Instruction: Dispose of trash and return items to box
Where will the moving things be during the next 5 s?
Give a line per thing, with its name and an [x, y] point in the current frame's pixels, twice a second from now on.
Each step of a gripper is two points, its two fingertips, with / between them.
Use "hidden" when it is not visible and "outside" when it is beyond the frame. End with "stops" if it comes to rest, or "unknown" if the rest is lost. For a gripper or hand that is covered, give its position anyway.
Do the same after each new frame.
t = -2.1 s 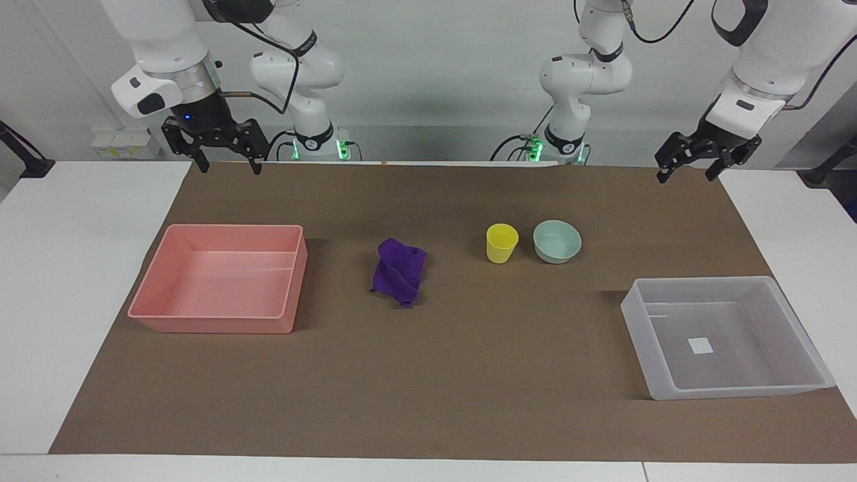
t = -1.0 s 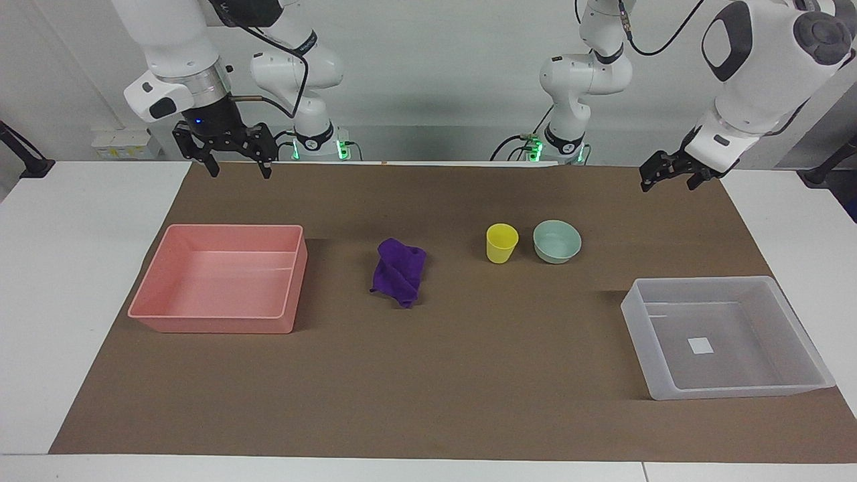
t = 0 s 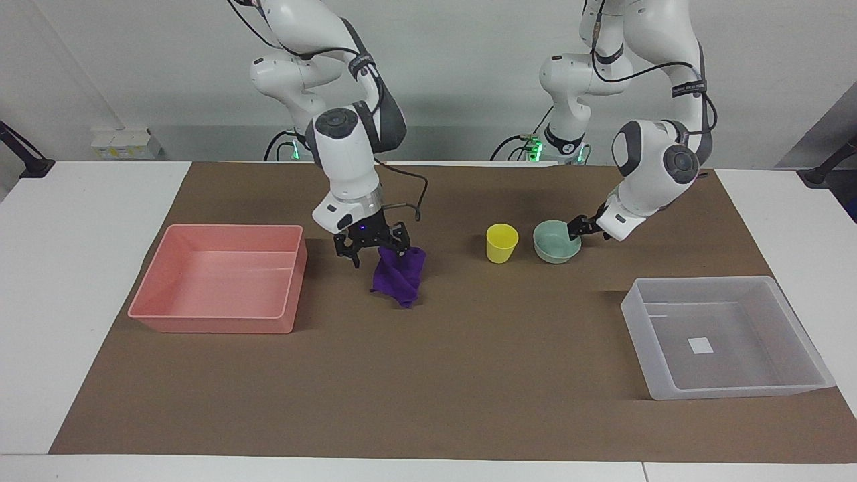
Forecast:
purple cloth: [399, 272] [399, 274] [398, 274] [363, 256] [290, 211] [238, 227] [227, 260] [238, 280] [242, 285] stops
pale green bowl: [557, 241] [557, 241] [561, 234] [627, 218] [715, 266] [714, 314] [711, 333] [704, 339] stops
robot's left gripper: [572, 239]/[604, 238] [566, 240]/[587, 240] [578, 235]/[579, 235] [642, 213]/[644, 213] [736, 255]/[737, 254] [733, 317]/[734, 317] [728, 324]/[729, 323] [717, 331]/[722, 328] [717, 318]/[745, 308] [630, 244]/[669, 243] [528, 224]/[565, 228]
robot's right gripper: [359, 265]/[398, 262] [373, 283]/[407, 280] [387, 282]/[393, 282] [359, 257]/[361, 257] [277, 201]/[279, 201] [210, 210]/[212, 210] [207, 261]/[209, 261] [215, 281]/[227, 282] [201, 271]/[241, 274] [226, 230]/[267, 236] [207, 176]/[252, 182]

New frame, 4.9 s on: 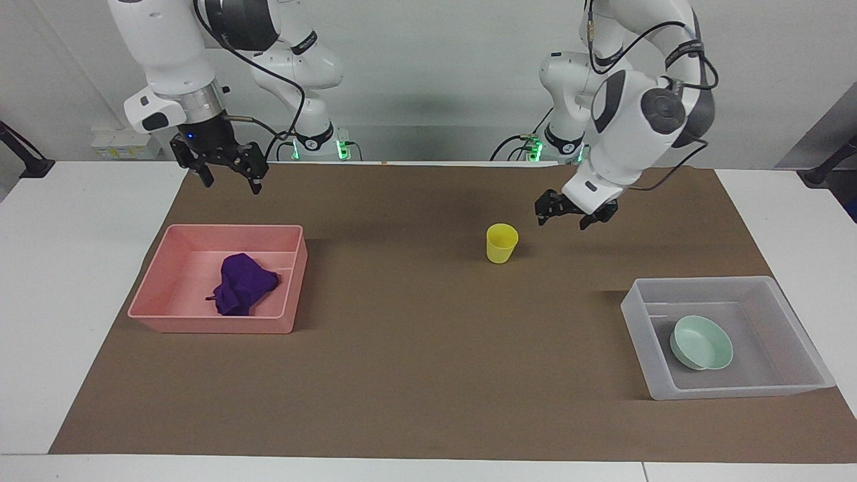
yellow cup: [501, 242] [501, 242] [501, 241] [546, 237] [661, 252] [722, 294] [714, 322] [707, 332] stops
robot's left gripper: [542, 223]/[580, 227] [499, 235]/[533, 239] [510, 243]/[514, 244] [538, 237]/[539, 237] [682, 245]/[683, 245] [742, 316]/[743, 316] [727, 328]/[728, 328] [714, 327]/[717, 325] [715, 326]/[743, 316] [715, 246]/[752, 239] [675, 193]/[718, 190]
robot's right gripper: [212, 184]/[256, 191] [180, 157]/[228, 162] [180, 160]/[226, 165] [179, 165]/[226, 170] [180, 165]/[227, 169] stops

